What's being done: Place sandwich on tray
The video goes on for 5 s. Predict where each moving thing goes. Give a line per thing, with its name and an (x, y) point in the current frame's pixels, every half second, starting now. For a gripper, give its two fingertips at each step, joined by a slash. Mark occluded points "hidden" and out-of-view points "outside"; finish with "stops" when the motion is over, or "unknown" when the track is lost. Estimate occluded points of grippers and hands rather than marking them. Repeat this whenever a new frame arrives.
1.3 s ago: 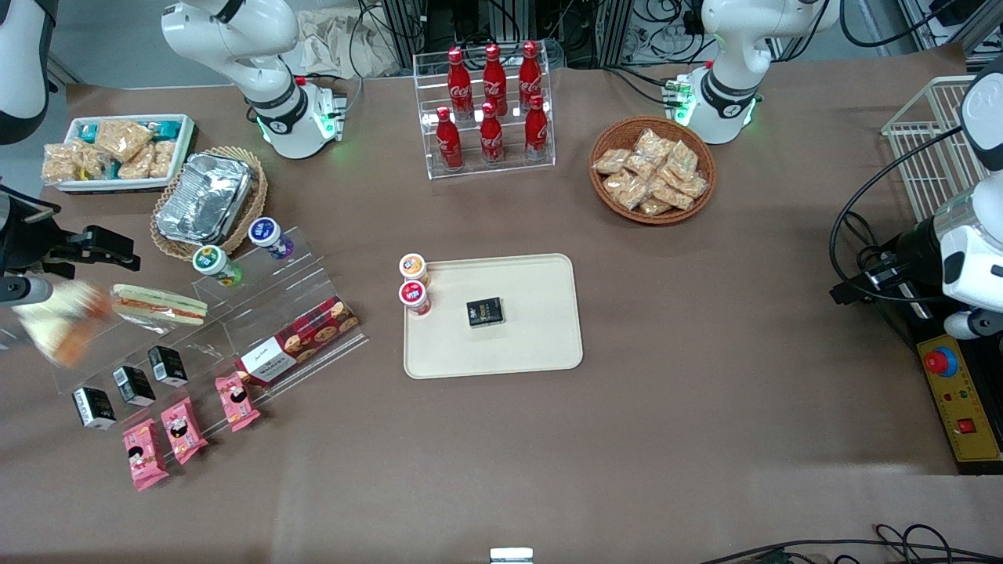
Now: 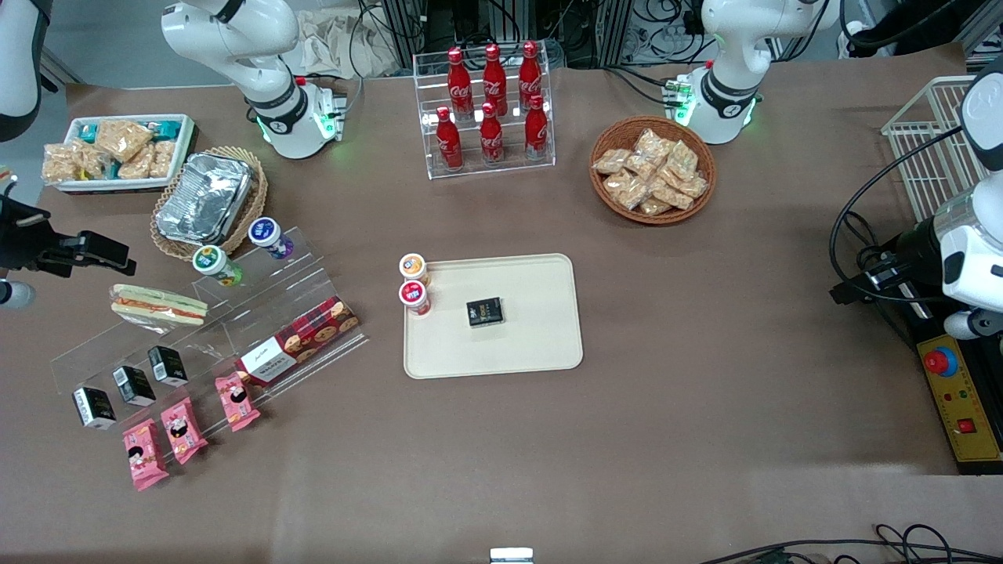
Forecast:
wrapped triangular sandwich: (158, 307) (158, 307) (158, 307) (158, 307) (158, 307) (158, 307) (158, 307) (158, 307) (158, 311) (144, 314) (132, 312)
second wrapped sandwich: (3, 179) (5, 182) (5, 185) (5, 188) hidden hidden hidden hidden hidden hidden (5, 201)
gripper: (75, 271)/(132, 269) (72, 273)/(126, 275) (74, 266)/(122, 283) (82, 263)/(111, 298) (86, 280)/(89, 329) (112, 277)/(105, 325) (136, 277)/(128, 323) (135, 280)/(126, 318) (140, 299)/(134, 315) (116, 308)/(113, 316) (103, 300)/(104, 307)

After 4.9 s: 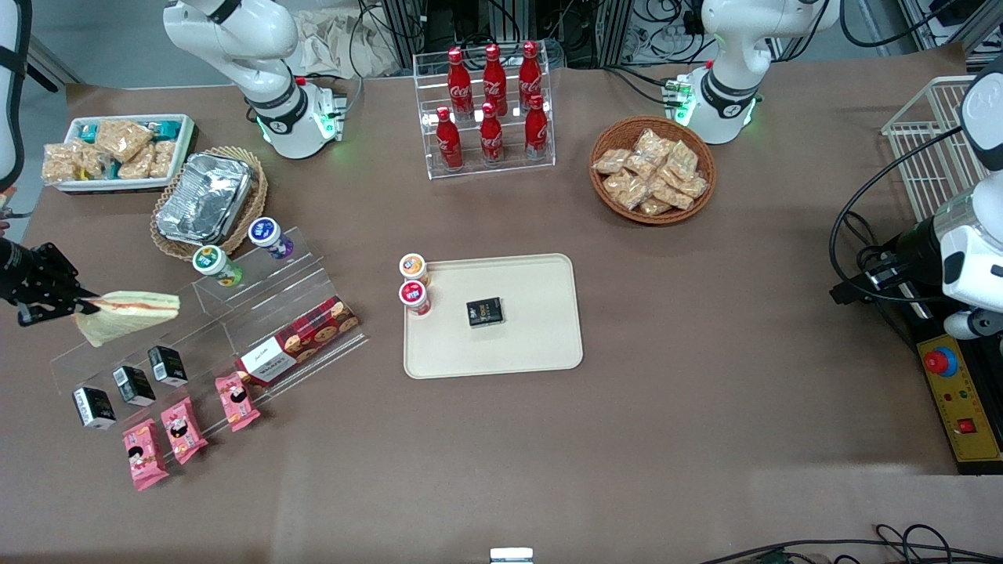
wrapped triangular sandwich: (125, 315) (158, 303) (192, 301) (261, 300) (349, 307) (415, 317) (481, 327) (500, 332) stops
gripper: (97, 302)/(96, 310) (132, 296)/(138, 301) (162, 293)/(168, 296) (230, 286)/(237, 287) (351, 302)/(359, 299) (441, 310)/(446, 305) (490, 317)/(493, 312) (497, 329)/(499, 324) (493, 336)/(502, 315) (470, 331)/(494, 296) (365, 327)/(408, 295)

